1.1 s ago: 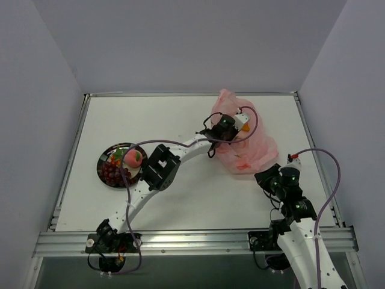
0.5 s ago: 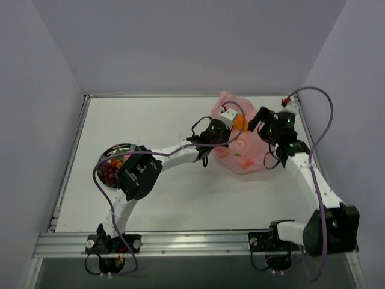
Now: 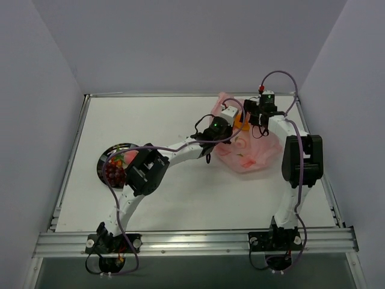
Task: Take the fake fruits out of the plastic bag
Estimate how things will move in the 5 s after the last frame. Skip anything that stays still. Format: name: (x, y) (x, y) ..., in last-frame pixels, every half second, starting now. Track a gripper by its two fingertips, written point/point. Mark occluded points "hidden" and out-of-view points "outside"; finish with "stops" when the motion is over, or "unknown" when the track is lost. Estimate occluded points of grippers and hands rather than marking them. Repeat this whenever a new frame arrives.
yellow-orange fake mango: (240, 122) (231, 137) (230, 138) (230, 137) (227, 143) (226, 143) (226, 143) (228, 139) (185, 150) (130, 159) hidden
pink plastic bag: (245, 136) (232, 140) (232, 142) (229, 143) (227, 145) (228, 146) (230, 145) (230, 146) (240, 135) (240, 132) (241, 131)
robot's left gripper: (233, 133)/(233, 133) (226, 146)/(227, 146) (219, 141)/(234, 146) (219, 137)/(236, 140) (217, 135)/(235, 134) (222, 135)/(232, 135) (225, 136)/(235, 136) (231, 128)/(240, 129) (176, 132)/(187, 131) (112, 155)/(122, 149) (113, 155)/(115, 154)
robot's right gripper: (241, 119)/(259, 122) (241, 127)/(241, 127) (241, 135)/(241, 135) (237, 136)/(237, 136) (236, 143)/(236, 143) (239, 143)/(239, 143) (242, 142)/(242, 142) (244, 141)/(244, 141) (259, 130)/(259, 130) (250, 129)/(259, 133) (247, 128)/(260, 135)

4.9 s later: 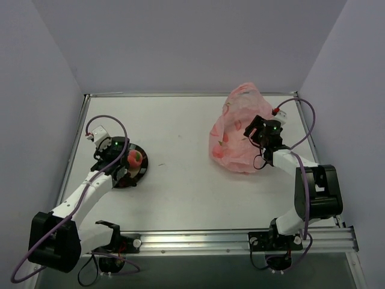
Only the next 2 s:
robot's left gripper: (112, 156)/(114, 154) (111, 154)/(118, 149) (123, 144)/(139, 135) (132, 133)/(152, 133) (117, 145)/(139, 149)
robot's right gripper: (248, 128)/(260, 135) (245, 128)/(260, 135) (252, 119)/(270, 128) (277, 107)/(296, 118) (307, 114)/(326, 126)

